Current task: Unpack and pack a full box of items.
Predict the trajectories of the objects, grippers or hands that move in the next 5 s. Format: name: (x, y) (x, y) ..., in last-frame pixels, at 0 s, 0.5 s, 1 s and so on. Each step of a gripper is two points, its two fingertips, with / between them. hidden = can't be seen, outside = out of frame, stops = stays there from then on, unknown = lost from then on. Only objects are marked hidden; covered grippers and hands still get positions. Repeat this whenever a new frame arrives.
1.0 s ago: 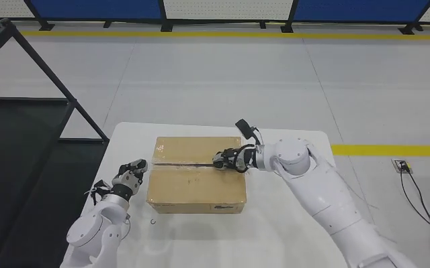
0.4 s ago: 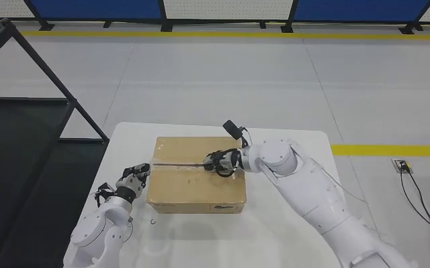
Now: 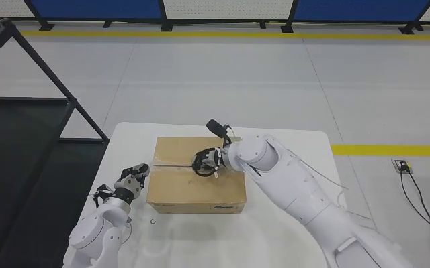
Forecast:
brown cardboard box: (197, 176) (197, 176) (197, 176) (200, 176) (201, 176) (204, 176) stops
robot's left gripper: (143, 163)/(142, 163) (140, 164)/(140, 164) (145, 166)/(145, 166) (152, 169)/(151, 169) (137, 160)/(137, 160) (154, 164)/(154, 164) (153, 163)/(153, 163) (149, 161)/(149, 161) (146, 160)/(146, 159) stops
robot's right gripper: (191, 160)/(192, 161) (174, 159)/(174, 159) (163, 162)/(163, 162) (157, 165)/(157, 165) (157, 163)/(157, 164) (162, 163)/(163, 164) (172, 163)/(173, 163) (185, 165)/(185, 165) (196, 165)/(196, 165) (200, 171)/(201, 171) (219, 174)/(219, 174)

